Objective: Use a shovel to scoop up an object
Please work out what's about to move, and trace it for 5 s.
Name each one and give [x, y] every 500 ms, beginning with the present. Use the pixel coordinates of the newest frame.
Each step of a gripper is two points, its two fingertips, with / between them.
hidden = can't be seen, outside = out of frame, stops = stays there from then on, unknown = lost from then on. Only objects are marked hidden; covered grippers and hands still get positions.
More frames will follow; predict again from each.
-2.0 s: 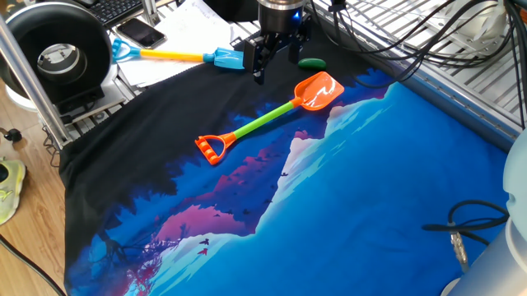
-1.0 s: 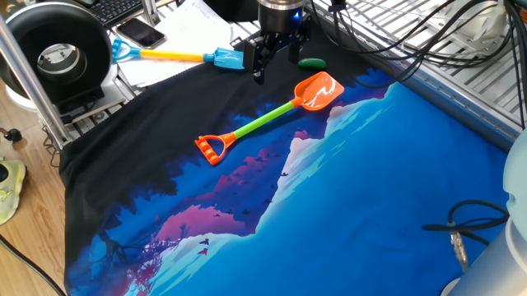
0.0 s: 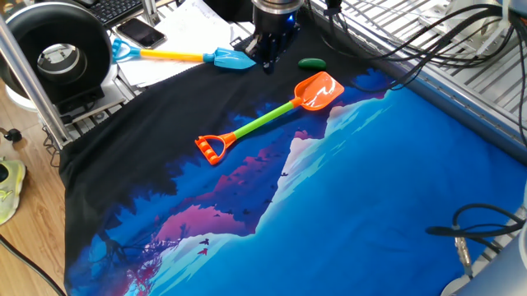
gripper: [267, 72]/[268, 72] [269, 77]/[269, 76] [272, 74]/[272, 67] [276, 82]/[267, 65] [276, 100]/[256, 72] [270, 106]/[250, 79] [271, 105]/[249, 80] [266, 107]/[245, 81] [261, 107]/[241, 81] [267, 107]/[247, 82] [271, 106]/[248, 84]

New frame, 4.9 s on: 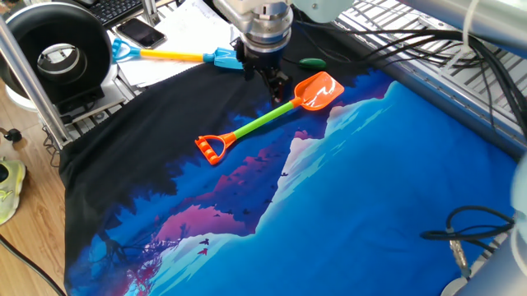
orange shovel with green shaft: [271, 116] [271, 116] [271, 116] [271, 116] [271, 116] [272, 118] [274, 120] [276, 120] [272, 120] [262, 119] [255, 114]
gripper: [274, 104]/[251, 81] [262, 114]/[240, 95] [259, 122]/[236, 103] [258, 129]/[239, 113] [261, 136]/[245, 121] [261, 139]/[248, 127] [259, 141]/[250, 131] [259, 140]/[254, 135] [256, 137]/[254, 134] [248, 134]/[246, 132] [241, 130]/[239, 128]

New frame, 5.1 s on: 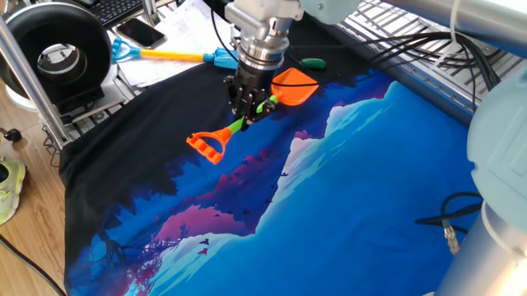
orange shovel with green shaft: [254, 113] [254, 113] [259, 113] [263, 113] [261, 113] [257, 112] [260, 110] [266, 107] [273, 104] [279, 102] [285, 96]
gripper: [242, 128]/[240, 127] [243, 126]/[242, 125] [248, 126]/[247, 125] [252, 126]/[251, 125] [246, 123]/[246, 122] [242, 122]/[242, 121] [249, 121]/[248, 121] [256, 118]/[256, 118] [265, 117]/[265, 116] [271, 114]/[270, 114] [276, 106]/[275, 106]

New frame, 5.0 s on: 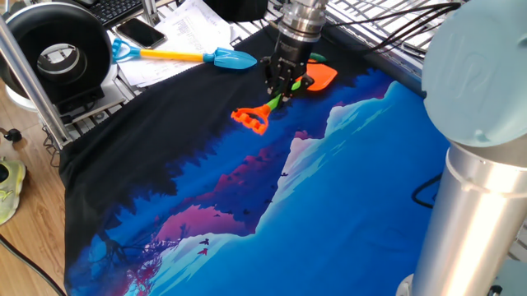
orange shovel with green shaft: [285, 96] [291, 90] [286, 90] [273, 86] [257, 86] [245, 86] [248, 91] [254, 95] [260, 92] [265, 89] [270, 87]
gripper: [276, 106]/[275, 106] [278, 101]/[277, 100] [270, 99]/[270, 98] [259, 95]/[258, 95] [246, 95]/[245, 95] [234, 96]/[234, 96] [238, 100]/[237, 99] [242, 103]/[242, 103] [247, 102]/[247, 101] [255, 99]/[254, 98] [260, 97]/[259, 96]

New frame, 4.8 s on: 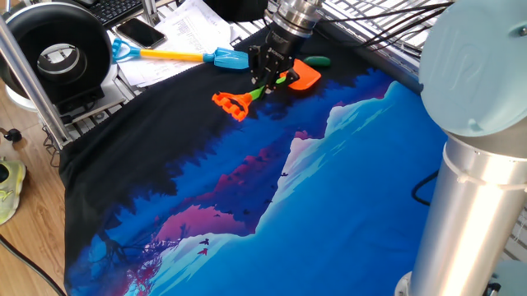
orange shovel with green shaft: [268, 88] [273, 86] [281, 86] [291, 86] [300, 86] [300, 83] [294, 81] [293, 81] [304, 79] [311, 74] [309, 72]
green toy cucumber: [317, 62] [318, 60] [321, 55] [326, 51] [330, 47] [331, 45] [331, 43] [332, 42] hidden hidden [333, 42]
gripper: [257, 98]/[257, 97] [263, 96]/[263, 96] [273, 96]/[272, 96] [282, 97]/[282, 97] [291, 97]/[290, 97] [292, 93]/[292, 93] [286, 92]/[285, 92] [284, 92]/[284, 92] [292, 92]/[292, 92] [294, 85]/[294, 85] [291, 82]/[290, 82]

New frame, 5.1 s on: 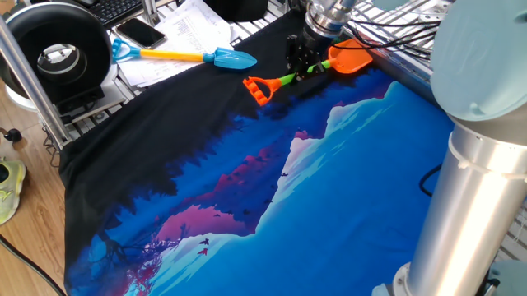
orange shovel with green shaft: [309, 72] [298, 69] [289, 65] [284, 62] [274, 58] [271, 57] [275, 58] [278, 59] [282, 59] [287, 58] [294, 60]
gripper: [289, 82]/[289, 81] [280, 78]/[279, 78] [272, 73]/[272, 72] [266, 70]/[266, 69] [258, 66]/[257, 65] [256, 65]/[256, 65] [262, 67]/[262, 67] [265, 68]/[265, 68] [268, 67]/[268, 67] [274, 67]/[273, 67] [281, 69]/[281, 68]

